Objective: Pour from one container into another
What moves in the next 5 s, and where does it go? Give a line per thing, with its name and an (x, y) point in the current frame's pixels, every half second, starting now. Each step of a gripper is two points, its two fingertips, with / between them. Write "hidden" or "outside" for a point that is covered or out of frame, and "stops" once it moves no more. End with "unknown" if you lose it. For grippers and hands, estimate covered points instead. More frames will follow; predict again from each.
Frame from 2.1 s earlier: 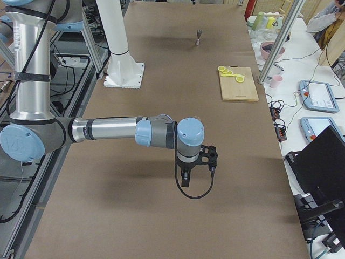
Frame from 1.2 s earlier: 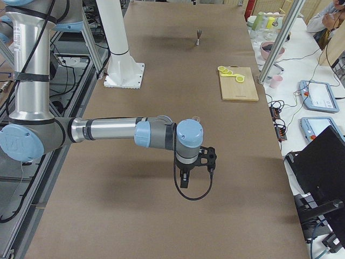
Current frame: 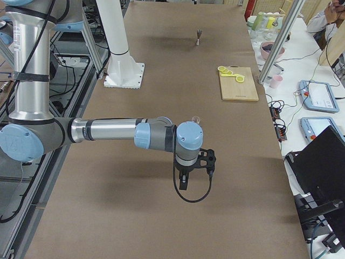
robot's right gripper: (184, 166)/(183, 186) (184, 167)/(183, 187) (184, 172)/(183, 192) (186, 173)/(186, 193) (192, 166)/(196, 186) (198, 158)/(204, 177) (200, 152)/(207, 170) (199, 138)/(208, 155) (199, 129)/(210, 144) (203, 131)/(212, 146) (200, 132)/(206, 148)

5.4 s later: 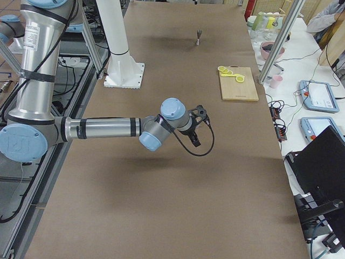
robot's left gripper: (193, 2)/(195, 5) outside/(195, 2) outside outside/(198, 1) (187, 11)/(191, 15) (185, 14)/(188, 18) (184, 20)/(186, 24) (180, 26)/(181, 31) (180, 30)/(179, 36) (183, 29)/(183, 36) (185, 31)/(186, 38)
robot's right gripper: (191, 128)/(198, 143) (180, 123)/(190, 136) (177, 128)/(188, 139) (176, 127)/(188, 137) (176, 126)/(188, 136) (180, 124)/(193, 132) (177, 118)/(191, 124) (175, 117)/(190, 123) (182, 122)/(198, 126) (187, 122)/(202, 125) (188, 121)/(202, 124)

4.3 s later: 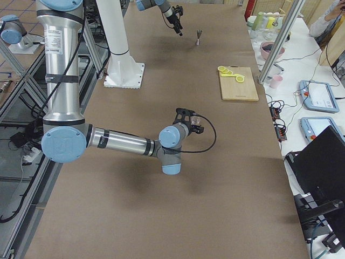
robot's left gripper: (182, 30)/(182, 36) (184, 30)/(185, 37) (188, 32)/(189, 38) (190, 33)/(191, 39) (192, 34)/(193, 41) (194, 35)/(195, 41) (196, 34)/(197, 41) (198, 33)/(200, 39) (200, 34)/(202, 40) stops

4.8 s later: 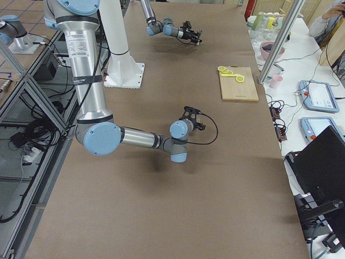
steel jigger: (198, 37) (198, 37) (198, 37) (199, 36) (201, 37) (204, 37) (205, 40) (205, 43) (205, 46) (203, 49) (199, 52)
robot's left gripper: (199, 36)/(202, 41) (200, 36)/(202, 41) (201, 37)/(202, 40) (201, 38)/(202, 39) (203, 36)/(204, 37) (206, 38)/(206, 40) (211, 40)/(211, 42) (210, 46)/(209, 48) (209, 48)/(208, 50) (208, 49)/(207, 51) (204, 55)/(203, 57)

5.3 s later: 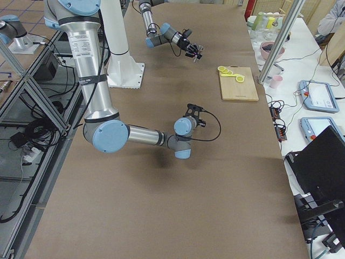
steel jigger: (198, 53) (196, 55) (194, 56) (189, 59) (187, 58) hidden hidden hidden hidden hidden hidden
robot's left gripper: (202, 57)/(201, 58) (200, 58)/(198, 60) (198, 60)/(196, 61) (192, 63)/(190, 64) stops
robot's right gripper: (195, 118)/(202, 121) (196, 112)/(203, 115) (199, 105)/(206, 107) (200, 96)/(208, 99) (200, 86)/(207, 89) (197, 79)/(205, 82) (195, 71)/(203, 73) (193, 62)/(200, 64) (191, 56)/(199, 57) (189, 56)/(196, 57) (187, 56)/(195, 57)

